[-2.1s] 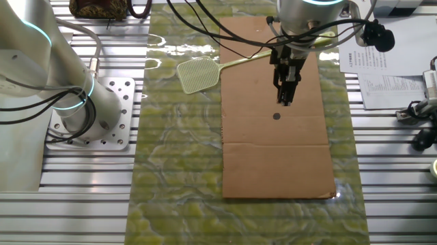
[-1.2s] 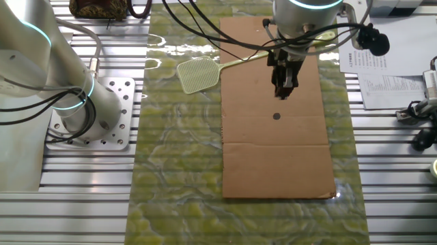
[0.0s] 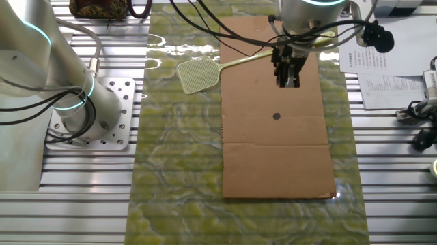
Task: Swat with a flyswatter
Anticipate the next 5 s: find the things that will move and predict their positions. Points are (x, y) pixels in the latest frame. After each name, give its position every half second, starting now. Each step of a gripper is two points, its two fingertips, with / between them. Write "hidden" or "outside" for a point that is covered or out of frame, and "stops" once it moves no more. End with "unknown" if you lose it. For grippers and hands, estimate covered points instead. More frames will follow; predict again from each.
gripper: (280, 82)/(280, 82) (281, 76)/(281, 76) (277, 67)/(277, 67) (276, 66)/(276, 66) (275, 68)/(275, 68) (275, 68)/(275, 68) (275, 67)/(275, 67) (272, 53)/(272, 53) (269, 46)/(269, 46) (269, 46)/(270, 47) (266, 45)/(269, 50)

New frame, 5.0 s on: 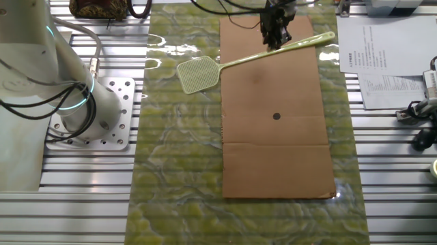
gripper: (266, 45)/(269, 50) (267, 47)/(269, 52) (274, 47)/(276, 52) (273, 50)/(275, 55) (273, 50)/(275, 55) (272, 51)/(275, 55) (272, 50)/(275, 55) (273, 51)/(275, 55) (274, 51)/(275, 53) (276, 46)/(277, 48) (277, 44)/(279, 46)

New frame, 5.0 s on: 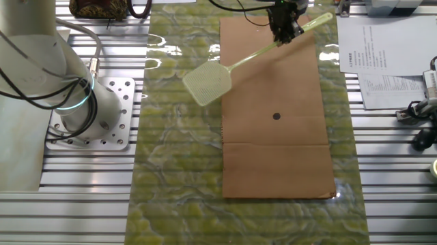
light green flyswatter: (250, 59) (252, 70) (258, 76) (266, 77) (272, 73) (274, 71) (274, 71) (274, 71) (277, 68) stops
gripper: (278, 45)/(280, 47) (278, 47)/(281, 48) (278, 44)/(281, 45) (278, 38)/(282, 39) (279, 35)/(282, 35) (276, 33)/(279, 33) (277, 34)/(280, 34) (279, 31)/(282, 31) (278, 29)/(281, 29) (280, 29)/(283, 29) (280, 26)/(284, 26)

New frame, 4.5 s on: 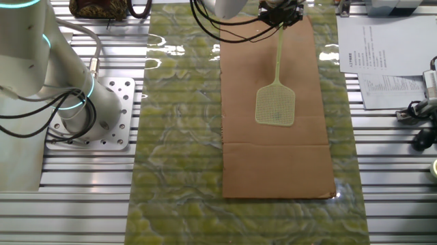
light green flyswatter: (277, 67) (278, 66) (279, 64) (279, 63) (274, 62) (269, 60) (263, 59) (257, 60) (251, 62) (250, 63) (249, 70)
gripper: (280, 28)/(284, 28) (281, 25)/(284, 25) (281, 26)/(284, 26) (281, 26)/(284, 26) (281, 23)/(285, 24) (281, 28)/(284, 29) (282, 36)/(285, 37) (278, 43)/(280, 45) (277, 46)/(279, 49) stops

